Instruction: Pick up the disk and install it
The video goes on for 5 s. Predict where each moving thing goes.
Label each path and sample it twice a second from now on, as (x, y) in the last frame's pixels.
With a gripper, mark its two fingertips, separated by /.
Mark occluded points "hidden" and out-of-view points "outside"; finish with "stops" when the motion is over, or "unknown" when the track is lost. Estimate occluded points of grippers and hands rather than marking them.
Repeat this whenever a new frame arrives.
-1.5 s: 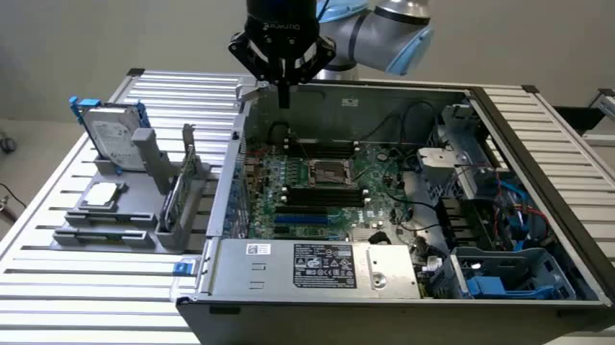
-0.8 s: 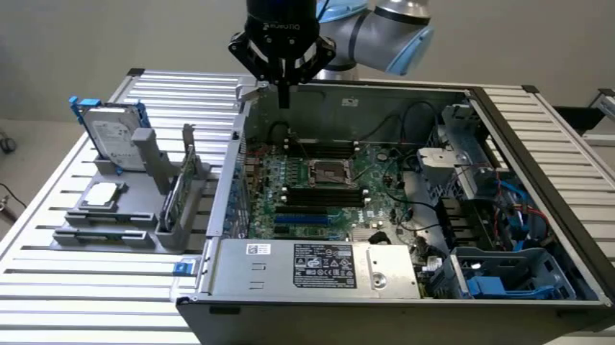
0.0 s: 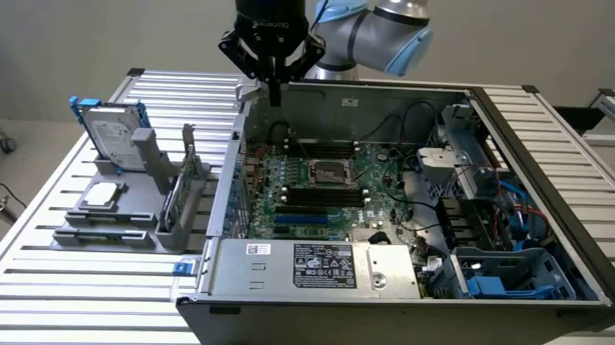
gripper: (274, 105)/(274, 105) (261, 98)/(260, 98) (246, 93)/(246, 93) (231, 90)/(231, 90) (217, 89)/(216, 89) (202, 88)/(202, 88) (188, 87)/(187, 87) (173, 86)/(173, 86) (159, 85)/(159, 85) (145, 84)/(145, 84) (131, 83)/(131, 83)

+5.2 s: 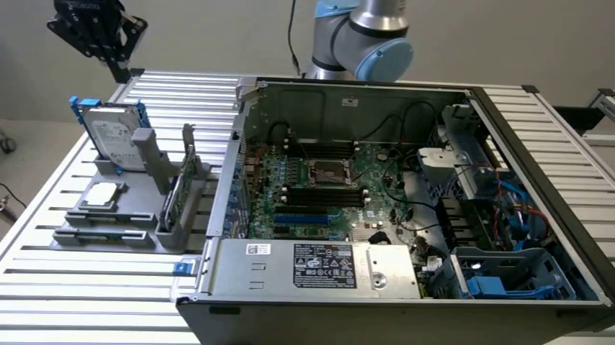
gripper: (126, 83)/(125, 83) (112, 82)/(112, 82) (99, 80)/(98, 80) (87, 79)/(87, 79) stops

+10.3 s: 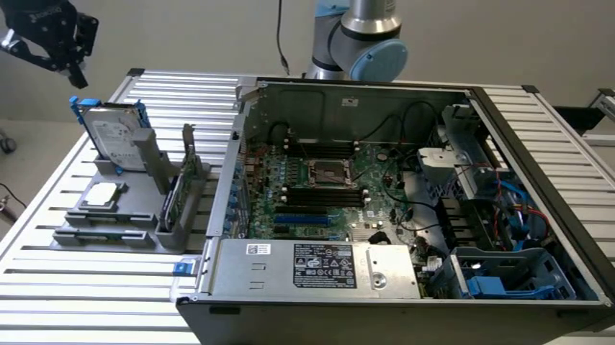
gripper: (82, 88)/(82, 88) (82, 88)/(81, 88) (82, 90)/(82, 90) (83, 92)/(83, 92) (83, 93)/(83, 94) (82, 94)/(82, 94) (82, 94)/(82, 94) (83, 94)/(83, 95) (84, 94)/(84, 95) (86, 93)/(83, 97) (89, 90)/(82, 101)

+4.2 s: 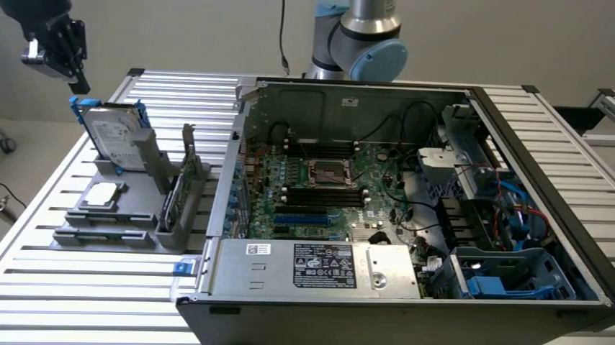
gripper: (85, 94)/(84, 95) (87, 92)/(83, 99) (90, 90)/(81, 103) (93, 93)/(83, 109) (95, 97)/(86, 113) (98, 101)/(88, 118) (100, 105)/(91, 121) (101, 106)/(92, 123) stops

